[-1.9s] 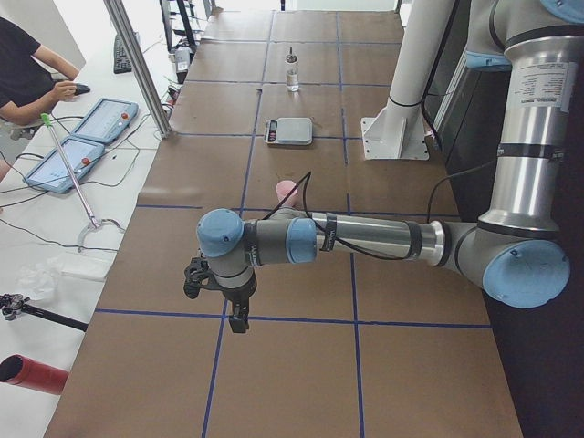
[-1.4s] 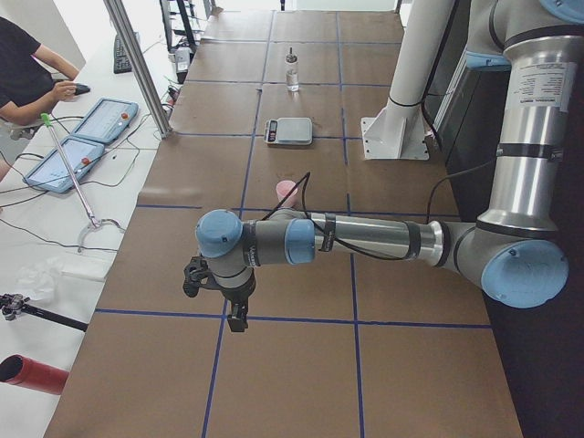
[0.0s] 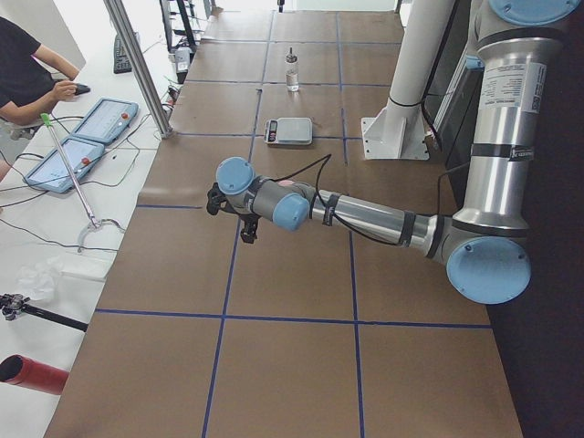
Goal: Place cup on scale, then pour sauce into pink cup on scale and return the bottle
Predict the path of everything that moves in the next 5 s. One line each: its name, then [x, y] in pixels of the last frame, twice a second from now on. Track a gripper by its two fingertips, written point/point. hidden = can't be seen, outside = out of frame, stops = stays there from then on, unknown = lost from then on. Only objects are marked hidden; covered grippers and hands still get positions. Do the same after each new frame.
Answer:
pink cup: [287, 193] hidden hidden hidden [287, 193] [283, 182] [275, 150] [284, 125] [291, 111] [294, 116] [293, 119]
robot's left gripper: [255, 235]/[262, 208] [269, 215]/[276, 192] [278, 212]/[282, 190] [282, 211]/[287, 189] [288, 210]/[291, 194] [289, 199]/[289, 197] [280, 156]/[280, 156] [286, 117]/[285, 117] [296, 115]/[296, 115] stops

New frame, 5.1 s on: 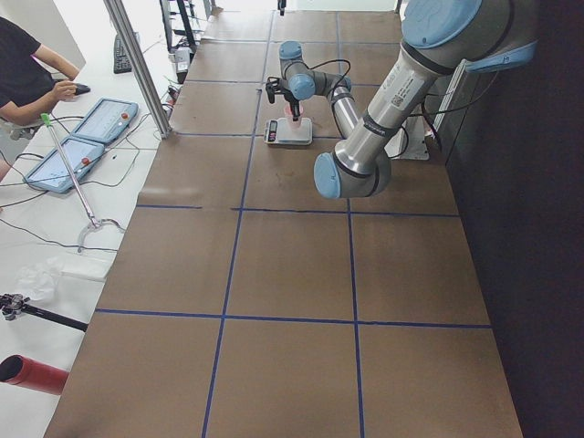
robot's left gripper: [296, 120]/[296, 120] [296, 122]/[296, 121] [297, 119]/[295, 112] [285, 109]/[283, 98] [273, 113]/[270, 102] [264, 117]/[262, 106] [240, 137]/[242, 126] [225, 186]/[234, 175] [218, 213]/[233, 198] stops
robot's right gripper: [280, 12]/[277, 7] [280, 12]/[277, 7] [280, 12]/[277, 7] [281, 12]/[279, 8] [288, 25]/[286, 23] [304, 44]/[302, 40] [314, 62]/[313, 55] [308, 65]/[307, 56] [302, 67]/[302, 57] [299, 71]/[299, 61] [298, 73]/[298, 63]

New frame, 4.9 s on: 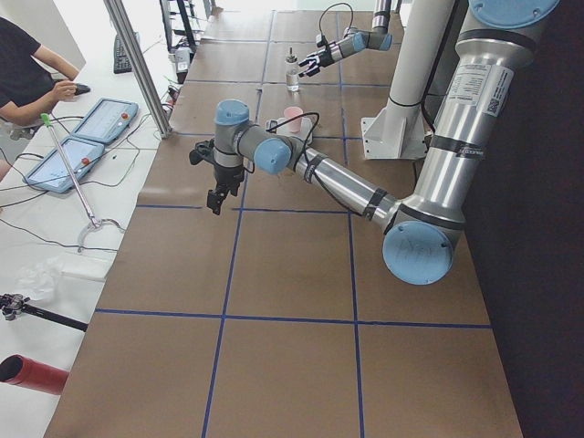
robot's right gripper: [298, 72]/[298, 62] [298, 75]/[298, 65] [297, 76]/[297, 65] [294, 76]/[294, 65] [292, 76]/[292, 65] [288, 80]/[289, 69] [287, 81]/[286, 71] [285, 79]/[285, 71] [283, 81]/[281, 73] [281, 85]/[280, 76] [280, 90]/[278, 80]

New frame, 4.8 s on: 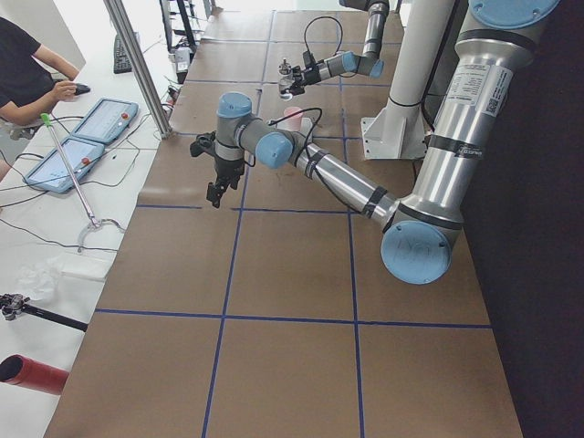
robot's right gripper: [280, 89]/[279, 79] [280, 90]/[278, 78] [279, 88]/[276, 74] [278, 86]/[275, 72] [280, 86]/[277, 72] [281, 83]/[278, 71] [280, 79]/[277, 69] [279, 76]/[277, 66] stops

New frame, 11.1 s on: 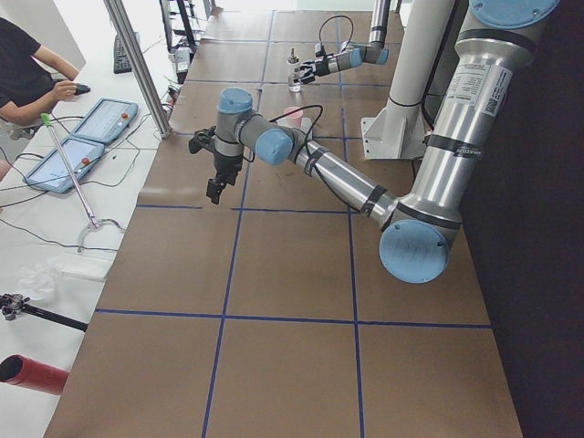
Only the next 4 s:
robot's left gripper: [216, 203]/[231, 186] [215, 202]/[231, 185] [215, 202]/[231, 185] [215, 202]/[231, 185] [216, 205]/[231, 188] [216, 219]/[231, 200] [201, 244]/[219, 222] [196, 267]/[213, 241] [218, 296]/[232, 266]
robot's right gripper: [293, 78]/[293, 67] [302, 76]/[302, 65] [310, 65]/[308, 56] [307, 57]/[305, 49] [292, 54]/[291, 45] [269, 47]/[269, 37] [259, 38]/[260, 28] [260, 8]/outside outside

